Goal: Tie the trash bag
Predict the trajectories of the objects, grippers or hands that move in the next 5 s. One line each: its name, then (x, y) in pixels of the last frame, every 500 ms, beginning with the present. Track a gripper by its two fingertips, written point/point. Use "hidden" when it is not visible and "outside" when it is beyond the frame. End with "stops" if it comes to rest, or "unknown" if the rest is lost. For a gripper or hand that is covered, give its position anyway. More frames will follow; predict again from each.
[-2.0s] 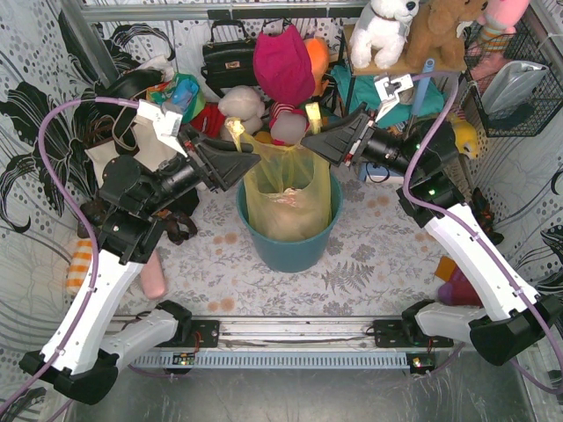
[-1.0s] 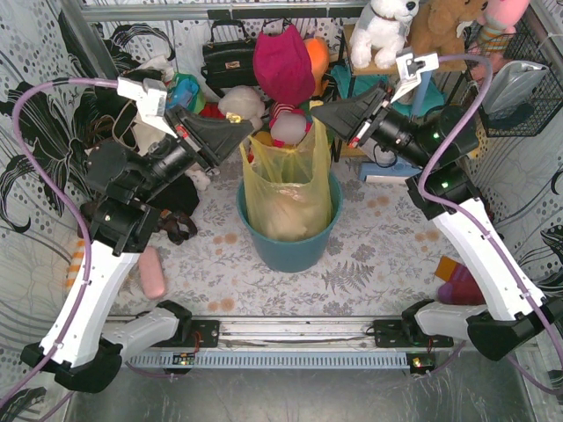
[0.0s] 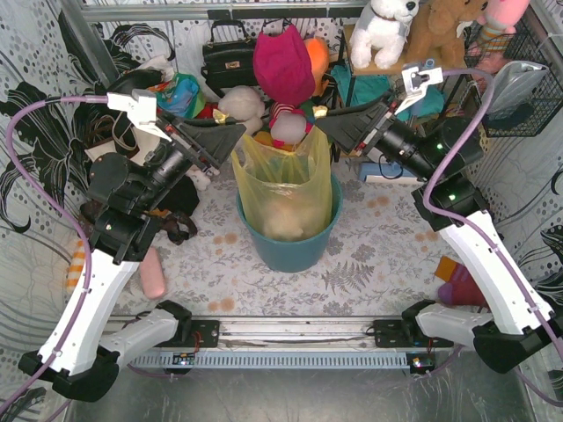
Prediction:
robot's left gripper: (234, 119)/(244, 125) (236, 119)/(248, 126) (236, 97)/(248, 106) (229, 113)/(244, 123) (212, 120)/(231, 134) (253, 157)/(259, 181) (282, 170)/(288, 188) (297, 153)/(308, 168) (302, 148)/(315, 163) stops
robot's right gripper: (318, 118)/(325, 113) (309, 121)/(312, 118) (309, 90)/(311, 87) (314, 113)/(318, 109) (324, 121)/(333, 115) (337, 118)/(349, 111) (335, 109)/(347, 101) (327, 106)/(337, 99) (323, 98)/(330, 93) (323, 100)/(329, 95) (323, 104)/(326, 101)

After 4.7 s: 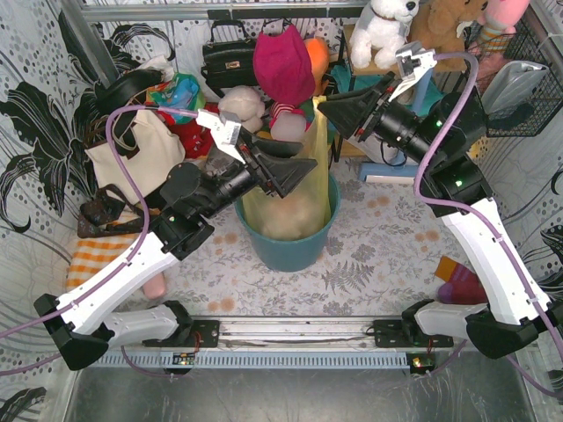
robot's left gripper: (302, 145)/(316, 160) (301, 142)/(315, 157) (310, 132)/(327, 145) (303, 112)/(325, 128) (313, 106)/(337, 134) (315, 99)/(332, 126) (334, 124)/(335, 129) (334, 129)/(334, 129) stops
robot's right gripper: (321, 103)/(328, 98) (324, 103)/(325, 103) (326, 100)/(326, 100) (329, 98)/(329, 98) (329, 108)/(329, 108) (326, 119)/(326, 119) (326, 117)/(326, 117) (323, 117)/(338, 101) (311, 125)/(322, 107) (316, 121)/(320, 114) (321, 112)/(321, 112)

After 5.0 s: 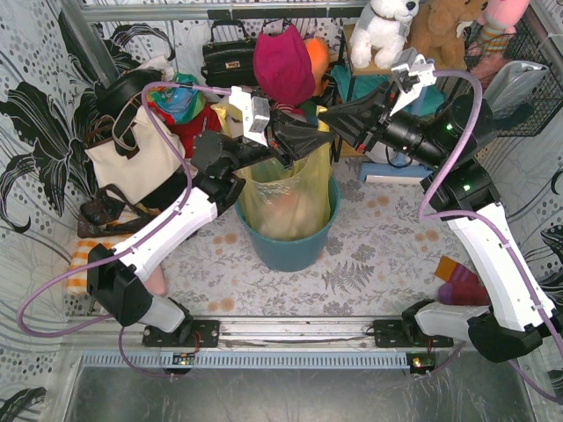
robot's left gripper: (333, 129)/(333, 129) (332, 127)/(333, 131) (325, 105)/(331, 125) (327, 105)/(330, 116) (331, 113)/(331, 113) (324, 137)/(324, 137) (312, 156)/(312, 156) (313, 164)/(313, 164) (315, 166)/(315, 166) stops
robot's right gripper: (321, 112)/(321, 112) (323, 107)/(323, 107) (325, 110)/(325, 110) (328, 109)/(328, 109) (328, 109)/(328, 108) (322, 109)/(328, 101) (290, 103)/(297, 91) (237, 111)/(242, 84) (221, 129)/(225, 101) (221, 132)/(229, 111) (227, 124)/(234, 103)

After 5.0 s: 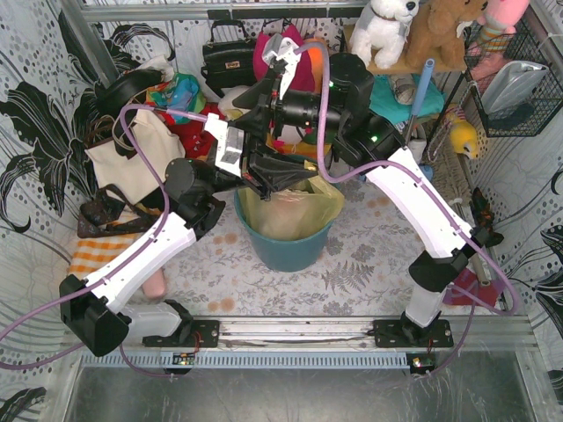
robot's left gripper: (316, 167)/(316, 167) (316, 167)/(316, 167) (316, 167)/(316, 167) (310, 168)/(310, 168) (305, 159)/(305, 159) (294, 154)/(294, 154) (285, 147)/(285, 147) (284, 146)/(284, 146) (286, 146)/(286, 146) stops
robot's right gripper: (227, 124)/(234, 103) (230, 117)/(234, 107) (234, 107)/(234, 107) (247, 104)/(247, 104) (266, 111)/(266, 111) (291, 125)/(291, 125) (301, 145)/(301, 145) (299, 152)/(299, 152) (289, 168)/(289, 168) (275, 181)/(275, 181) (270, 180)/(270, 180)

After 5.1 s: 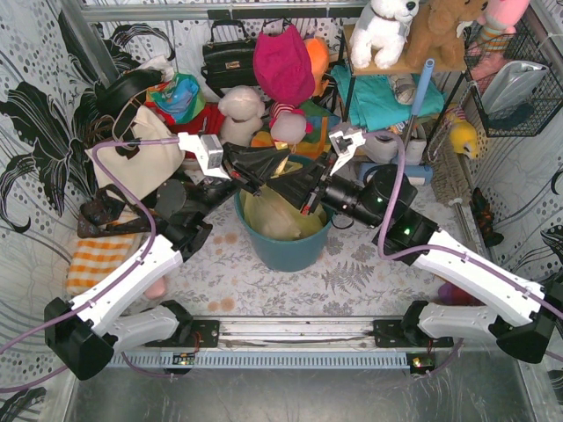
robot's left gripper: (288, 147)/(288, 147) (286, 144)/(286, 144) (285, 143)/(285, 143) (288, 146)/(288, 146) (288, 147)/(288, 147) (288, 147)/(288, 147) (289, 148)/(289, 148) (290, 149)/(290, 149) (290, 150)/(290, 150) (284, 143)/(293, 156) (248, 129)/(266, 143)
robot's right gripper: (269, 180)/(269, 180) (266, 175)/(266, 175) (260, 177)/(260, 177) (264, 180)/(264, 180) (286, 167)/(286, 167) (295, 165)/(295, 165) (272, 174)/(272, 174) (271, 162)/(271, 162) (290, 151)/(290, 151) (300, 147)/(300, 147) (299, 148)/(299, 148)

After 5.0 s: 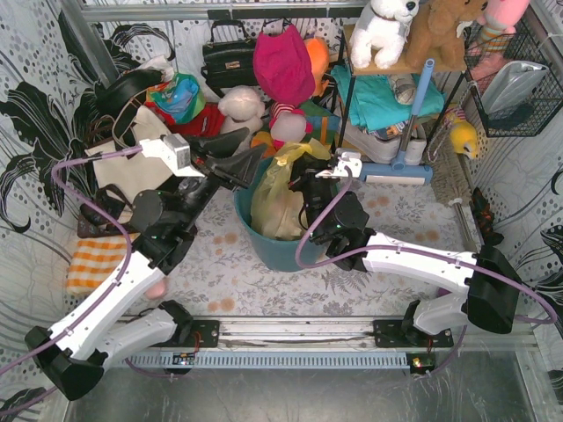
robot's left gripper: (247, 129)/(266, 143) (267, 140)/(278, 150) (280, 151)/(285, 159) (283, 160)/(283, 160) (279, 170)/(279, 170) (264, 159)/(268, 162) (264, 148)/(275, 158) (280, 161)/(280, 162) (279, 178)/(279, 178) (279, 178)/(279, 178) (274, 176)/(275, 177)
robot's right gripper: (299, 148)/(299, 148) (299, 148)/(299, 148) (298, 149)/(298, 149) (296, 147)/(296, 147) (293, 143)/(293, 143) (285, 145)/(285, 145) (284, 145)/(284, 145) (284, 145)/(284, 145) (278, 146)/(278, 146) (277, 143)/(277, 143) (284, 137)/(284, 137)

